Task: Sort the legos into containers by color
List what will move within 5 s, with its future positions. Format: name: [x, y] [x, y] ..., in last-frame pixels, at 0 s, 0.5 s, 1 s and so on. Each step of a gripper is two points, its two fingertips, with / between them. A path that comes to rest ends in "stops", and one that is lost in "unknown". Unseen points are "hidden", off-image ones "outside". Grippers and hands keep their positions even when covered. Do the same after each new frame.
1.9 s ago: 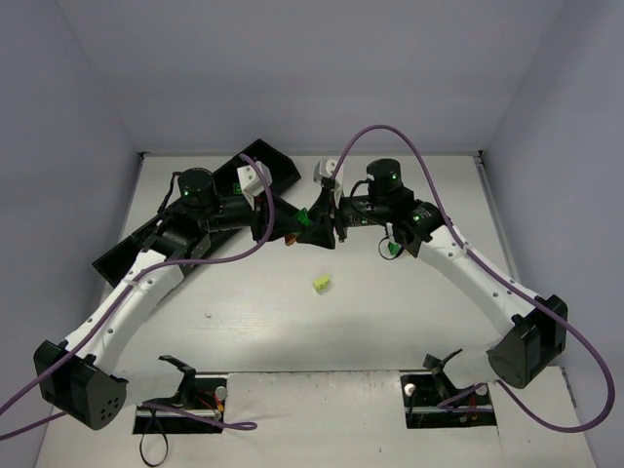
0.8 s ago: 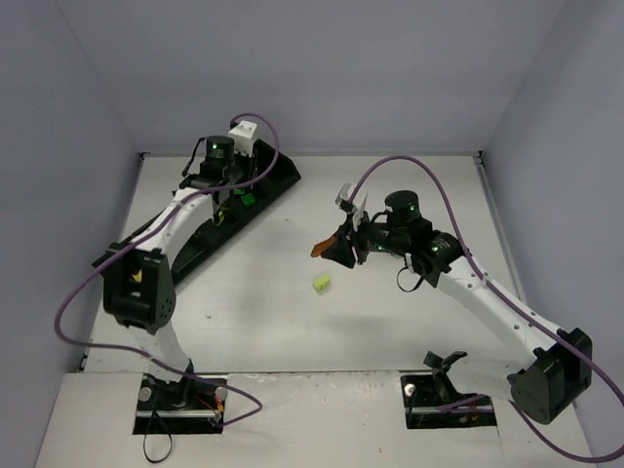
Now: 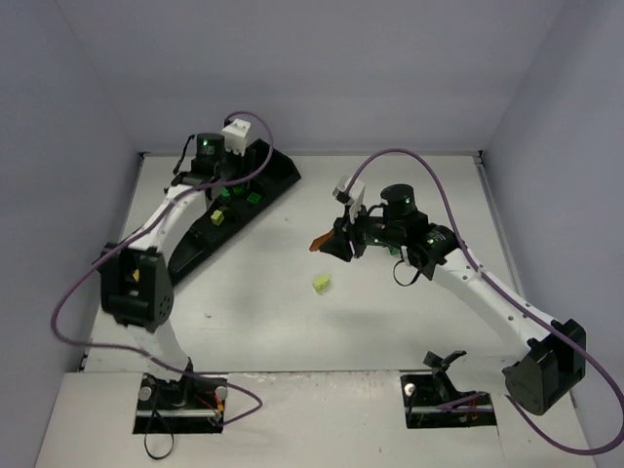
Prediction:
flat orange lego plate: [322, 240] [309, 225] [302, 216] [301, 214] [300, 212] [297, 212] [294, 210] [295, 208] [300, 208] hidden hidden
lavender lego brick: hidden hidden hidden hidden hidden hidden hidden hidden hidden [315, 229] [321, 241]
robot's left gripper: [235, 169]/[250, 174] [271, 210]/[281, 226] [286, 217]/[295, 236] [294, 213]/[301, 224] [295, 215]/[298, 220] [293, 216]/[293, 216] [289, 213]/[290, 215] [289, 211]/[290, 212] [293, 211]/[294, 212] [279, 205]/[281, 206] [201, 219]/[203, 219]
robot's right gripper: [320, 246]/[324, 239] [307, 226]/[311, 219] [299, 223]/[301, 217] [297, 224]/[299, 218] [295, 222]/[298, 217] [293, 226]/[301, 211] [295, 218]/[306, 205] [298, 213]/[303, 208] [301, 213]/[306, 210] [314, 226]/[319, 223] [322, 239]/[328, 236]

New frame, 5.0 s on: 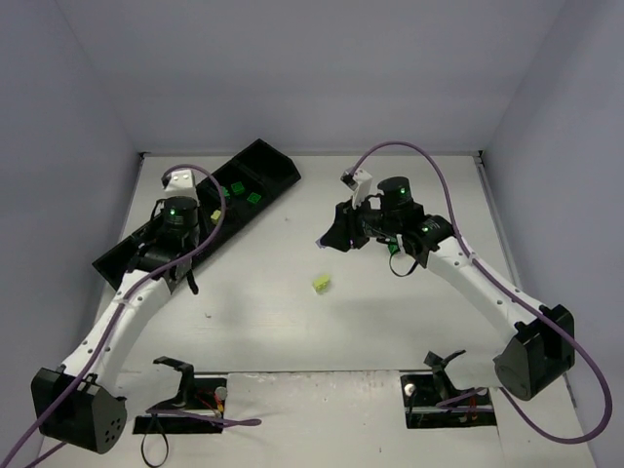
robot's left gripper: [195, 222]/[197, 221] [176, 242]/[178, 241] [168, 245]/[184, 238] [241, 202]/[260, 202] [290, 214]/[303, 221] [310, 222]/[323, 224] [316, 234]/[331, 233] [327, 235]/[332, 235] [298, 201]/[304, 200] [273, 155]/[279, 154] [265, 161]/[281, 162]
robot's right gripper: [323, 240]/[328, 236] [328, 243]/[333, 239] [329, 245]/[335, 240] [328, 241]/[332, 234] [321, 242]/[323, 233] [317, 243]/[318, 233] [318, 241]/[320, 231] [319, 244]/[324, 224] [334, 245]/[349, 220] [342, 254]/[360, 231] [344, 259]/[362, 236]

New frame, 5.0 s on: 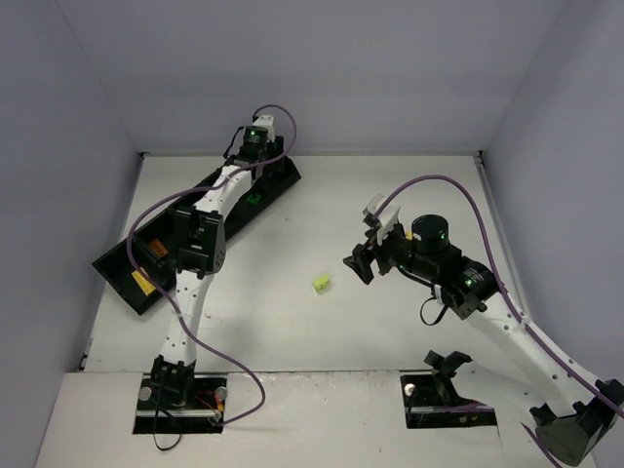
lime lego brick: [321, 283] [321, 283] [321, 283] [292, 261] [258, 234] [227, 215] [214, 227] [210, 230] hidden hidden hidden
robot's left gripper: [265, 162]/[281, 162] [280, 173]/[299, 176] [319, 258]/[336, 268] [319, 277]/[333, 285] [311, 270]/[314, 271] [226, 207]/[230, 207] [205, 209]/[216, 208] [217, 203]/[236, 200] [236, 228]/[255, 227] [237, 237]/[256, 236] [238, 243]/[257, 243]
robot's right gripper: [344, 259]/[362, 236] [350, 251]/[371, 232] [368, 245]/[393, 234] [371, 245]/[397, 236] [373, 245]/[400, 236] [380, 240]/[404, 237] [386, 238]/[409, 239] [394, 232]/[412, 240] [392, 235]/[406, 248] [396, 241]/[405, 254] [400, 242]/[405, 248]

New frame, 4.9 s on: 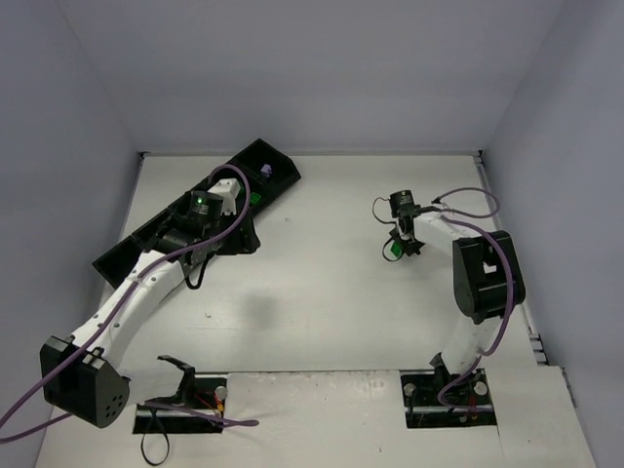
rounded yellow lego brick: hidden [358, 223] [338, 234] [333, 240] [330, 245] [303, 239] [209, 232] [148, 269] [142, 273] hidden hidden
lime lego brick: hidden hidden [344, 240] [341, 243] [338, 246] [337, 248] [335, 251] [331, 255] [331, 256] [329, 246] [327, 245]
robot's left gripper: [238, 243]/[257, 243] [246, 227]/[267, 227] [285, 219]/[303, 218] [315, 234]/[333, 233] [328, 238]/[335, 238] [311, 230]/[316, 229] [189, 224]/[196, 221] [135, 267]/[141, 262] [123, 270]/[142, 254] [189, 234]/[209, 222] [276, 237]/[292, 234]
robot's right gripper: [400, 243]/[405, 249] [359, 235]/[367, 234] [337, 245]/[342, 238] [331, 253]/[335, 245] [331, 255]/[334, 247] [331, 256]/[335, 248] [332, 258]/[336, 251] [328, 263]/[332, 255] [328, 264]/[332, 256] [325, 254]/[329, 246] [324, 254]/[327, 245]

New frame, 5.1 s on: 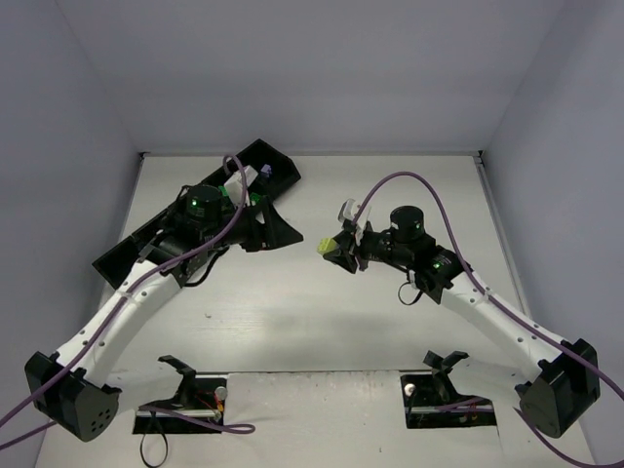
lime lego brick: [327, 246] [324, 248] [322, 250] [322, 252] [321, 251] [320, 251] [318, 250] [269, 220] [219, 212] [195, 215] hidden
robot's left gripper: [285, 238]/[301, 236] [311, 238]/[326, 236] [319, 243]/[329, 243] [323, 244]/[328, 244] [323, 243]/[328, 243] [323, 243]/[328, 243] [321, 241]/[326, 241] [267, 210]/[272, 209] [206, 207]/[212, 205] [204, 204]/[224, 199] [307, 228]/[323, 230]
robot's right gripper: [323, 254]/[327, 246] [320, 254]/[323, 245] [320, 256]/[323, 247] [319, 263]/[325, 242] [323, 263]/[328, 247] [323, 260]/[327, 247] [323, 258]/[326, 248] [332, 268]/[335, 260] [332, 268]/[336, 259] [329, 262]/[332, 253] [325, 258]/[328, 249]

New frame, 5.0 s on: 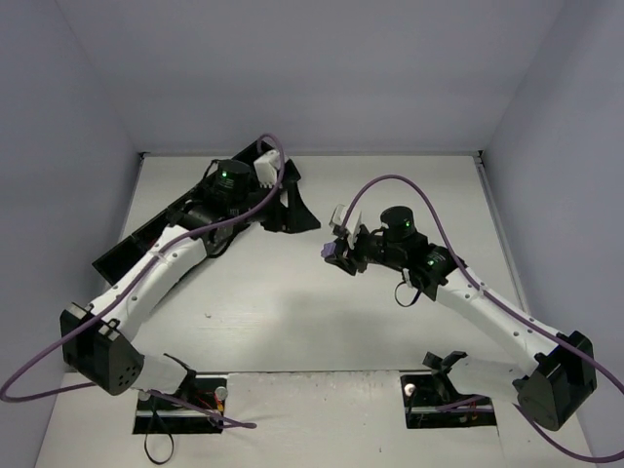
lavender lego brick: [329, 250] [328, 252] [328, 253] [328, 255] [327, 254] [326, 253] [326, 253] [310, 233] [287, 197] hidden [271, 183]
robot's left gripper: [300, 220]/[317, 222] [324, 246]/[339, 248] [332, 249]/[337, 249] [331, 249]/[335, 249] [330, 248]/[335, 248] [329, 247]/[334, 247] [330, 246]/[335, 246] [321, 237]/[326, 236] [283, 182]/[289, 183] [266, 159]/[272, 160] [265, 162]/[284, 163]
robot's right gripper: [325, 258]/[328, 249] [325, 259]/[328, 250] [325, 259]/[329, 250] [326, 266]/[335, 241] [328, 261]/[334, 245] [329, 262]/[334, 249] [330, 260]/[333, 251] [336, 266]/[340, 258] [341, 271]/[345, 263] [342, 265]/[346, 257] [340, 260]/[345, 252]

